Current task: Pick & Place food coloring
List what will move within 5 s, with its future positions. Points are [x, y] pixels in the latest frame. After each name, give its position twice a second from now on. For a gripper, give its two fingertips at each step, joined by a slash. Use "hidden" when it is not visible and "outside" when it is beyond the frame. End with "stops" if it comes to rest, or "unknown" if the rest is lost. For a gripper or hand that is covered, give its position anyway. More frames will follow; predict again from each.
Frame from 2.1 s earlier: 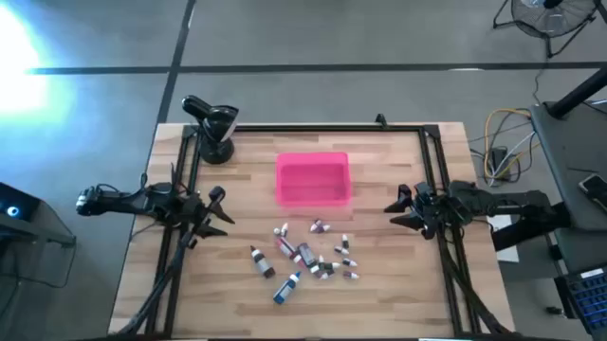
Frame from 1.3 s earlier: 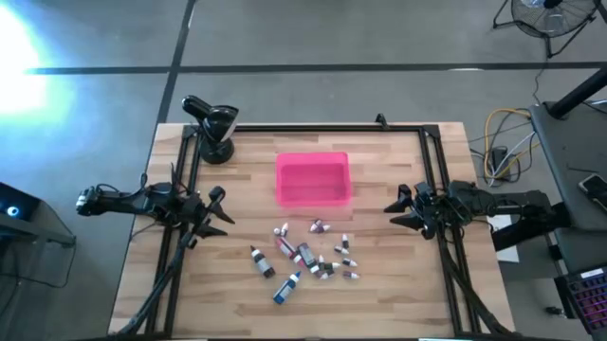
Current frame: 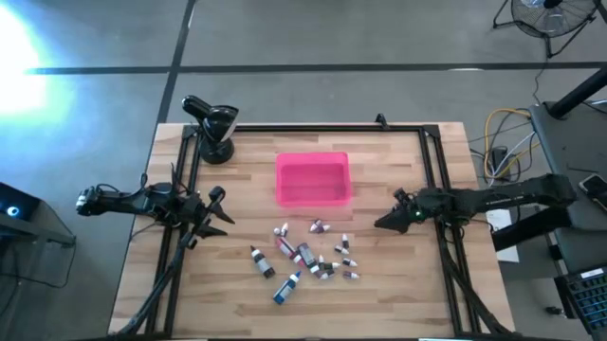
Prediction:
small dark food coloring bottle: [345, 242] [345, 242] hidden hidden hidden hidden hidden hidden hidden [360, 253] hidden
robot's right gripper: [373, 226]/[375, 224] [358, 226]/[365, 221] [348, 236]/[360, 229] [340, 238]/[353, 231] [343, 241]/[352, 237] [344, 241]/[354, 238] [346, 248]/[359, 245] [348, 248]/[358, 246] [353, 247]/[355, 246] [352, 245]/[358, 240] [363, 256]/[358, 243]

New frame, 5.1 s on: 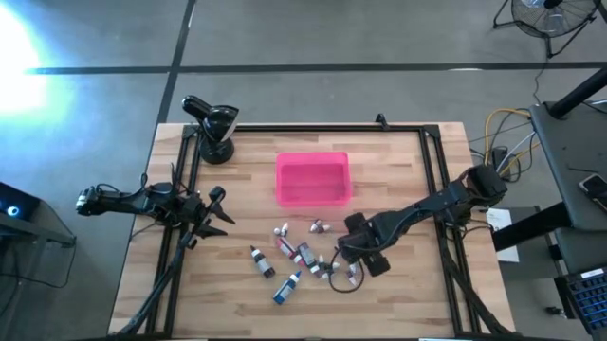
small dark food coloring bottle: hidden hidden hidden hidden [338, 193] [336, 188] [335, 181] [333, 174] stops
robot's left gripper: [234, 225]/[230, 234] [234, 225]/[230, 234] [234, 225]/[230, 233] [234, 225]/[230, 234] [234, 225]/[230, 234] [234, 225]/[230, 234] [234, 225]/[230, 233] [226, 197]/[220, 200] [225, 169]/[221, 169] [243, 191]/[242, 194] [253, 197]/[255, 200]
robot's right gripper: [363, 256]/[356, 243] [364, 263]/[356, 253] [361, 258]/[357, 251] [360, 256]/[359, 253] [337, 210]/[339, 208] [330, 177]/[337, 172] [331, 199]/[338, 191] [339, 214]/[346, 206] stops

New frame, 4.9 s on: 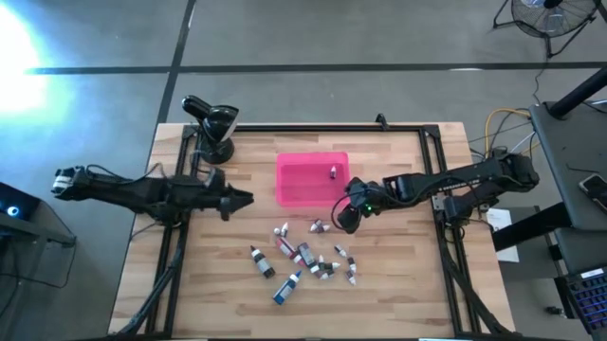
small white-capped food coloring bottle: [279, 234] [279, 234] [279, 234] [279, 234] [279, 234] [279, 234] hidden hidden hidden hidden [282, 180]
robot's left gripper: [252, 195]/[253, 198] [262, 207]/[263, 215] [271, 223]/[270, 231] [273, 224]/[273, 233] [277, 226]/[276, 236] [279, 226]/[278, 235] [279, 229]/[278, 231] [284, 213]/[284, 214] [288, 176]/[289, 179] [285, 182]/[287, 190] [271, 199]/[272, 208]
robot's right gripper: [340, 216]/[347, 208] [351, 224]/[358, 215] [351, 223]/[358, 214] [351, 221]/[358, 212] [351, 221]/[358, 211] [351, 220]/[358, 211] [350, 217]/[358, 208] [347, 221]/[354, 212] [345, 234]/[352, 225] [355, 258]/[358, 246] [347, 270]/[352, 258]

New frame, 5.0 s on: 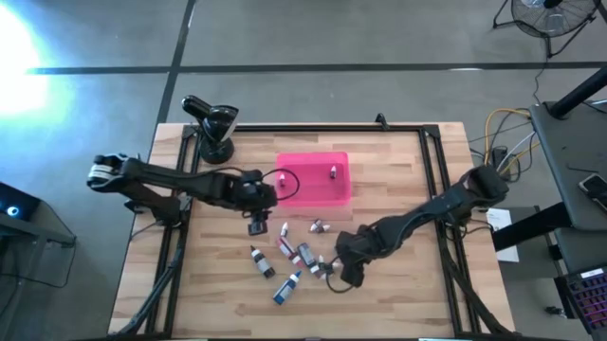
robot's left gripper: [269, 199]/[271, 209] [253, 206]/[256, 214] stops
robot's right gripper: [347, 269]/[352, 257] [353, 266]/[362, 258] [350, 267]/[362, 263] [351, 268]/[363, 263] [357, 267]/[362, 265] [358, 265]/[358, 265] [361, 247]/[366, 241] [375, 251]/[373, 236] [366, 252]/[359, 241] [370, 248]/[365, 239] [368, 244]/[367, 242]

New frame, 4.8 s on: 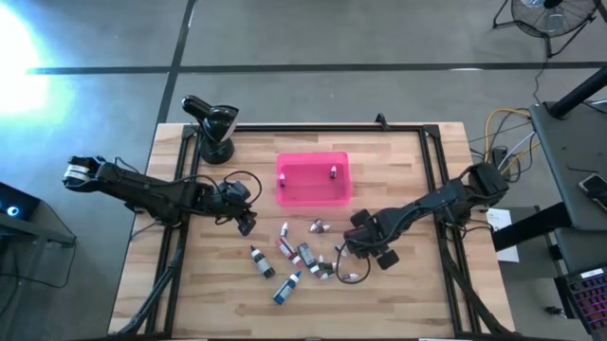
robot's right gripper: [370, 247]/[366, 241] [354, 232]/[354, 228] [332, 188]/[336, 181] [352, 239]/[351, 224] [359, 281]/[354, 267] [354, 282]/[351, 268] [351, 278]/[350, 269] [352, 277]/[350, 268] [352, 277]/[350, 269] [350, 278]/[348, 271] [349, 262]/[349, 259]

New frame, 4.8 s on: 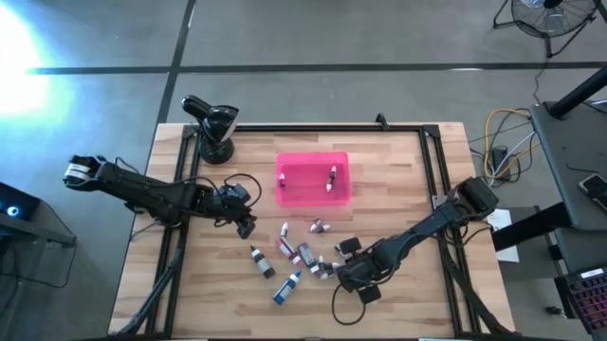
robot's right gripper: [350, 276]/[349, 273] [343, 220]/[344, 217] [322, 188]/[329, 182] [349, 236]/[351, 222] [344, 248]/[346, 235] [342, 251]/[343, 238] [336, 252]/[343, 243] [338, 248]/[346, 244] [344, 246]/[346, 245] [331, 195]/[334, 193] [327, 210]/[335, 200]

